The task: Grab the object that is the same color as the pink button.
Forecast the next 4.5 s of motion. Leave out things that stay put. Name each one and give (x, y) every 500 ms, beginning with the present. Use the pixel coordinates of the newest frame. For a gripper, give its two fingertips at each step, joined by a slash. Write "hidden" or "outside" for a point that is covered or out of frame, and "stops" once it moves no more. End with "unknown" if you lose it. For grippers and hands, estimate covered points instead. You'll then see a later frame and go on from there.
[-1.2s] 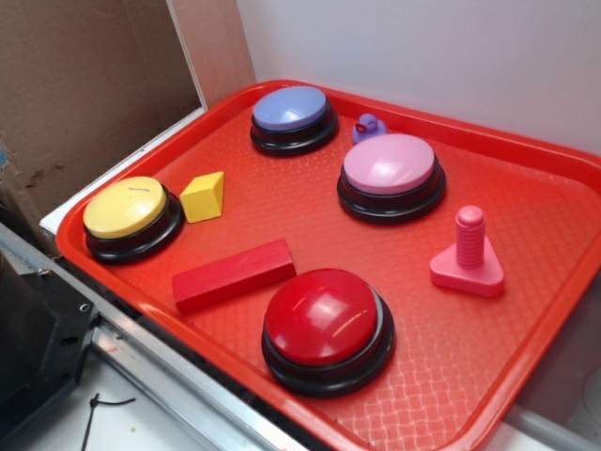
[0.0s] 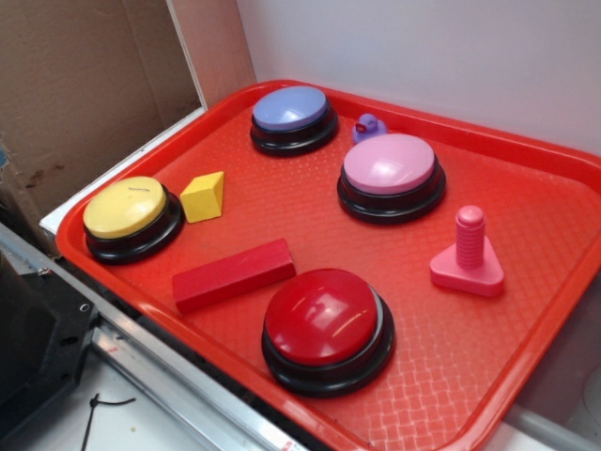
pink toy bolt with triangular head: (468, 257) (468, 257) (468, 257) (468, 257) (468, 257) (468, 257) (468, 257) (468, 257) (433, 189) (398, 120)
black robot gripper: outside (373, 131)/(340, 66) (372, 167)/(349, 92) (416, 196)/(398, 116) (459, 225)/(446, 140) (465, 253)/(453, 171) (470, 282)/(459, 201) (473, 301)/(465, 236) (447, 223)/(426, 176) (422, 149)/(387, 104)

